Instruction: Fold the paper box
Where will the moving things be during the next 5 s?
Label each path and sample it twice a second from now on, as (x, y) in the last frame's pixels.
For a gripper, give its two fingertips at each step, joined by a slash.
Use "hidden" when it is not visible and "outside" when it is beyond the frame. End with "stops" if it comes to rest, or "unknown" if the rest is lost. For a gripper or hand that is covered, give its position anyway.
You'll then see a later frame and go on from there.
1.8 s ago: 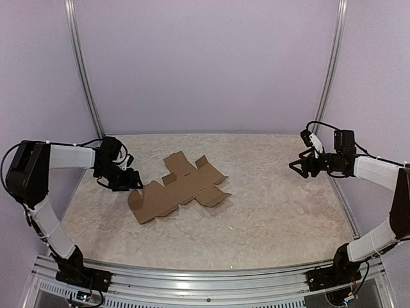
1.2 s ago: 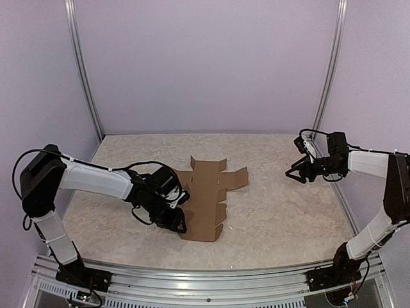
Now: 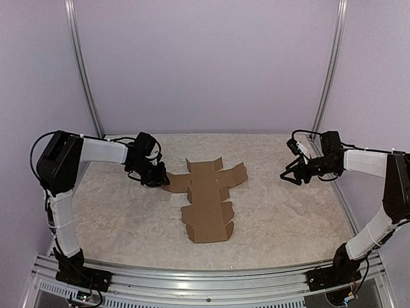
brown cardboard box: (207, 196) (223, 213) (231, 217) (231, 213) (231, 207) (225, 199) (221, 200) (222, 206) (226, 211) (230, 215) (232, 216)
robot's left gripper: (165, 185)/(169, 183) (196, 187)/(196, 187) (200, 187)/(200, 187) (200, 182)/(200, 182) (198, 181)/(200, 182) (165, 171)/(175, 175) (156, 191)/(163, 192) (176, 193)/(182, 195) (191, 193)/(195, 196) (201, 193)/(204, 198) (208, 197)/(212, 202)
robot's right gripper: (281, 176)/(287, 168) (280, 160)/(285, 151) (260, 171)/(263, 164) (253, 179)/(254, 176) (252, 177)/(252, 177) (239, 155)/(239, 155) (230, 173)/(230, 173) (230, 173)/(230, 173) (232, 176)/(232, 176) (236, 183)/(236, 183) (236, 184)/(236, 183)

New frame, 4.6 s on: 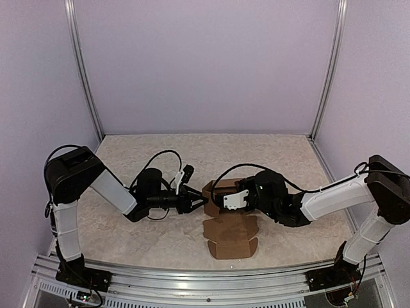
brown cardboard box: (231, 216) (232, 216) (230, 214) (227, 212) (223, 209) (221, 207) (224, 209) (228, 211) stops
robot's left gripper: (204, 196)/(207, 200) (211, 195)/(215, 200) (214, 192)/(220, 197) (212, 190)/(220, 195) (212, 187)/(217, 190) (212, 186)/(213, 186) (213, 187)/(214, 188) (218, 190)/(220, 192) (218, 194)/(221, 197) (219, 190)/(223, 194) (223, 188)/(224, 190)
robot's right gripper: (236, 183)/(236, 183) (236, 184)/(236, 184) (238, 184)/(238, 183) (236, 185)/(236, 183) (233, 185)/(233, 183) (228, 185)/(229, 180) (228, 175)/(232, 160) (231, 181)/(237, 169) (230, 193)/(235, 185) stops

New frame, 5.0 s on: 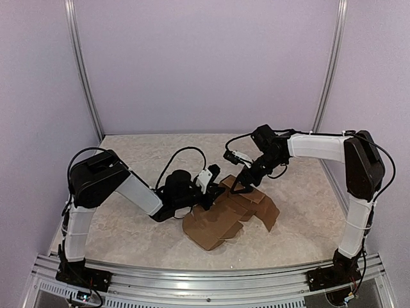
brown cardboard box: (229, 210) (227, 215) (228, 215) (230, 211) (231, 210) (232, 209) (233, 207) (236, 208) (237, 207) (237, 207) (246, 203)
robot's left gripper: (222, 188)/(224, 190) (218, 190)/(221, 193) (218, 193)/(222, 196) (224, 191)/(226, 193) (224, 188)/(226, 191) (227, 187)/(229, 189) (228, 186)/(228, 186) (231, 181)/(234, 184) (229, 185)/(232, 188) (230, 185)/(231, 186) (234, 181)/(235, 181)
robot's right gripper: (231, 192)/(237, 184) (223, 179)/(231, 170) (225, 184)/(231, 178) (225, 187)/(231, 181) (231, 187)/(238, 181) (232, 189)/(238, 184) (232, 188)/(238, 183) (237, 186)/(243, 184) (236, 186)/(242, 184) (236, 186)/(241, 184) (239, 180)/(243, 180)

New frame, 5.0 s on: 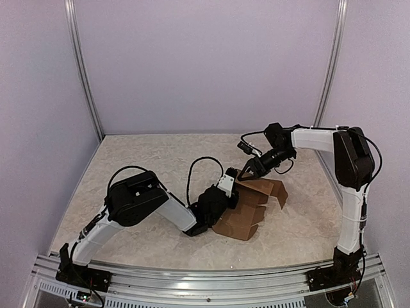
brown cardboard box: (246, 203) (237, 201) (216, 199) (208, 222) (216, 221) (210, 218) (208, 218) (208, 218) (204, 213) (202, 208) (208, 200)
robot's left gripper: (233, 181)/(235, 182) (227, 183)/(228, 184) (216, 184)/(217, 184) (190, 212)/(194, 214) (195, 207)/(198, 209) (194, 199)/(196, 200) (193, 188)/(200, 191) (180, 181)/(187, 183) (183, 181)/(191, 186) (186, 176)/(196, 183) (166, 197)/(176, 204)
robot's right gripper: (238, 180)/(243, 180) (238, 170)/(242, 172) (263, 154)/(267, 155) (265, 171)/(272, 169) (258, 187)/(266, 176) (259, 189)/(268, 177) (249, 210)/(256, 204) (239, 209)/(241, 208) (237, 204)/(237, 204) (240, 179)/(240, 179) (239, 179)/(243, 172)

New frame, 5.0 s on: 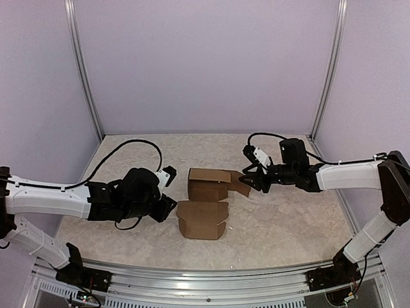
brown cardboard box: (208, 200) (209, 200) (209, 200) (207, 202) (213, 202) (216, 200) (215, 199) stops
robot's left gripper: (166, 197)/(176, 204) (175, 193)/(184, 198) (187, 190)/(191, 191) (191, 191)/(193, 193) (194, 193)/(196, 194) (196, 194)/(198, 195) (188, 187)/(196, 192) (187, 166)/(196, 168) (191, 180)/(200, 180) (195, 180)/(203, 181) (189, 172)/(198, 172)
robot's right gripper: (239, 179)/(243, 172) (251, 175)/(256, 166) (256, 173)/(261, 166) (242, 189)/(246, 181) (240, 194)/(244, 185) (242, 194)/(245, 182) (249, 193)/(250, 180) (240, 167)/(241, 162) (230, 178)/(231, 175) (227, 180)/(229, 176) (234, 179)/(237, 174)

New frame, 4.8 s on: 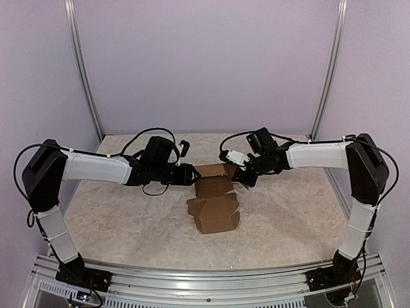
robot's left gripper: (191, 177)/(200, 177) (179, 176)/(188, 175) (182, 190)/(189, 188) (178, 181)/(187, 180) (191, 170)/(200, 169) (194, 171)/(203, 171) (196, 171)/(204, 170) (196, 171)/(205, 170) (196, 171)/(204, 170) (196, 171)/(204, 170) (193, 169)/(202, 168)
robot's right gripper: (233, 179)/(235, 175) (236, 186)/(238, 181) (231, 185)/(233, 180) (224, 186)/(230, 178) (223, 187)/(230, 181) (223, 184)/(227, 181) (221, 190)/(224, 186) (221, 197)/(224, 191) (222, 204)/(224, 193) (219, 204)/(221, 190) (216, 203)/(215, 189)

